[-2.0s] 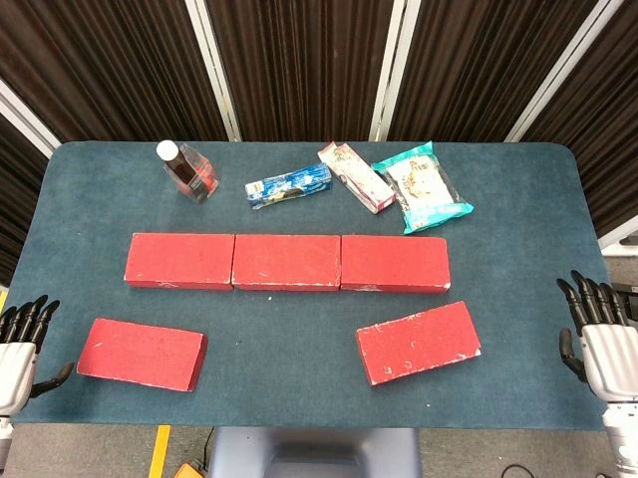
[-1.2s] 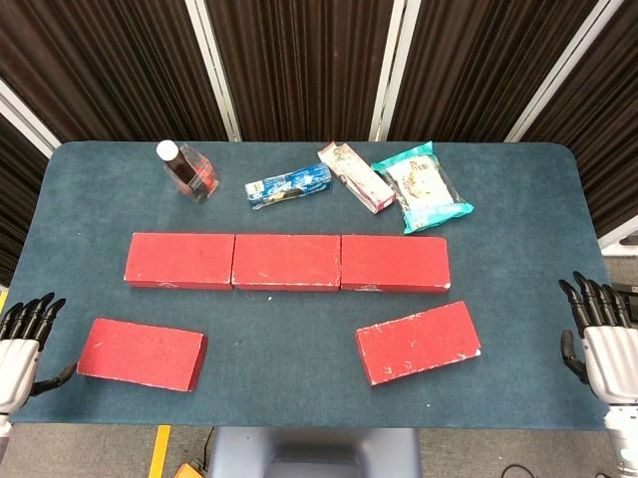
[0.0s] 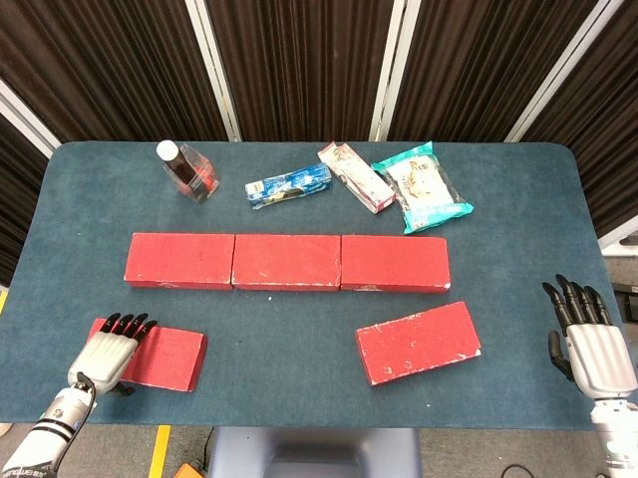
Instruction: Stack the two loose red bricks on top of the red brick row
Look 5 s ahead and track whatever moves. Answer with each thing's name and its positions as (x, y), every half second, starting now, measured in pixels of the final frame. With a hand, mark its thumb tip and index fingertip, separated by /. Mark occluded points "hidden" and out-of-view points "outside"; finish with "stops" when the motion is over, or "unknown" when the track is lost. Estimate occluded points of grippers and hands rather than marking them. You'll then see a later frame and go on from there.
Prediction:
red brick: (143, 355) (143, 355) (143, 355) (143, 355) (143, 355) (143, 355) (139, 354) (123, 332) (158, 290) (222, 272) (233, 258)
left robot hand: (133, 390)/(155, 323) (139, 389)/(161, 323) (142, 388)/(163, 322) (137, 388)/(158, 322) (138, 387)/(159, 322) (138, 387)/(159, 323) (135, 383)/(158, 322) (121, 365)/(140, 298) (161, 322)/(174, 255) (229, 300)/(238, 238) (244, 287)/(249, 224)
right robot hand: (553, 333)/(543, 284) (551, 333)/(540, 284) (549, 333)/(539, 285) (547, 334)/(536, 286) stops

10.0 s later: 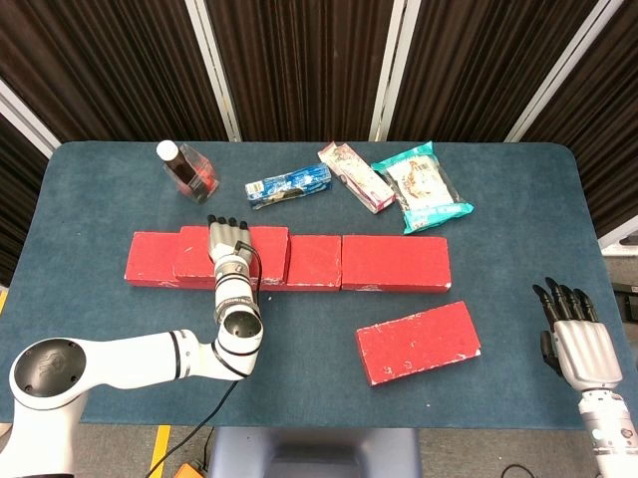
left robot hand: (243, 285)/(244, 222) (243, 285)/(244, 222) (242, 285)/(243, 222) (242, 285)/(242, 222) (243, 285)/(243, 222) (242, 285)/(242, 222) (240, 285)/(240, 222) (241, 286)/(241, 222) (244, 288)/(247, 221) (229, 280)/(242, 211) (139, 280)/(136, 210)

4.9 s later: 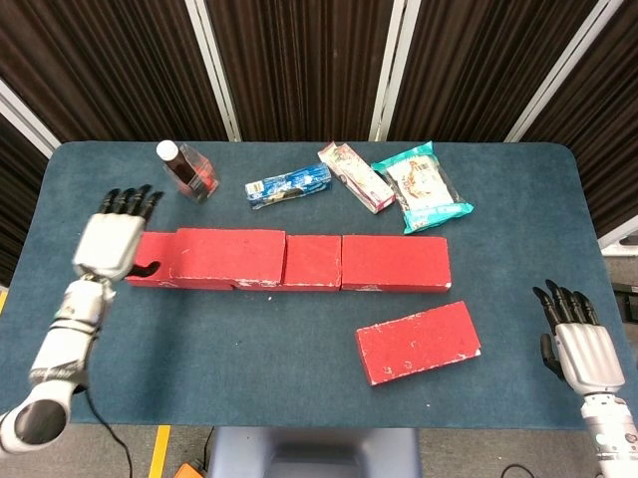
red brick: (418, 343) (418, 343) (418, 343) (418, 343) (418, 343) (418, 343) (418, 343) (418, 342) (414, 339) (399, 308) (398, 259)
left robot hand: (158, 264)/(161, 193) (77, 333)/(57, 266) (69, 355)/(47, 291) (62, 355)/(36, 292) (58, 355)/(30, 292) (55, 355)/(25, 291) (51, 354)/(18, 291) (48, 354)/(13, 291) (47, 354)/(12, 291) (49, 355)/(16, 292) (50, 354)/(18, 292)
right robot hand: (545, 335)/(533, 289) (533, 341)/(520, 294) (492, 362)/(471, 310) (458, 372)/(423, 310) (438, 373)/(399, 310) (431, 373)/(394, 314) (428, 372)/(391, 317) (425, 370)/(388, 315) (420, 366)/(383, 311) (406, 341)/(368, 280) (396, 289)/(367, 230)

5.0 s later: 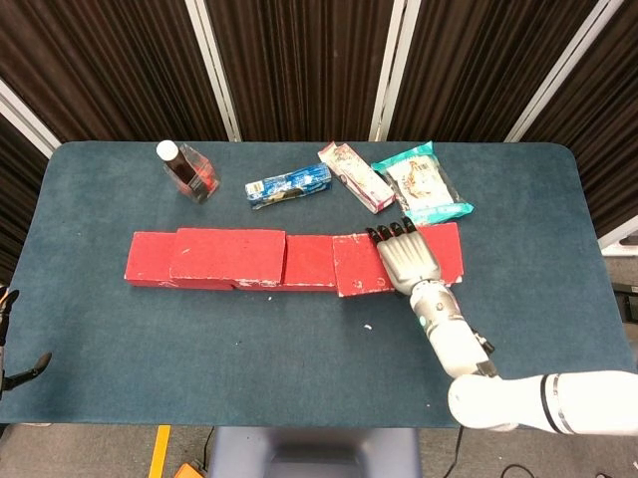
red brick: (398, 259) (393, 258) (373, 254) (352, 255) (343, 253) (340, 255) stops
right robot hand: (396, 289)/(367, 230) (392, 288)/(364, 229) (372, 283)/(346, 225) (351, 283)/(326, 225) (342, 282)/(318, 223) (338, 283)/(314, 226) (339, 283)/(317, 225) (341, 285)/(321, 225) (339, 286)/(321, 226) stops

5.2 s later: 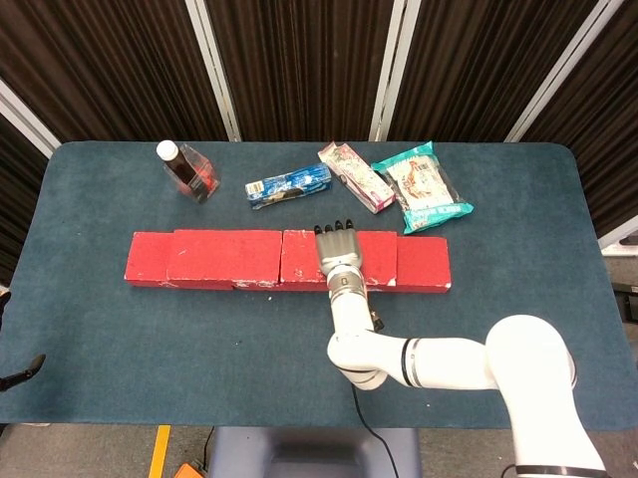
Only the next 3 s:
left robot hand: (44, 356)/(9, 294) (43, 356)/(8, 294) (43, 356)/(8, 294) (42, 356)/(7, 294) (44, 356)/(10, 294) (51, 356)/(20, 294) (54, 356)/(27, 293)
right robot hand: (335, 287)/(317, 227) (335, 286)/(318, 226) (334, 287)/(317, 226) (331, 289)/(315, 224) (329, 288)/(307, 227) (388, 301)/(369, 247) (505, 346)/(508, 284)

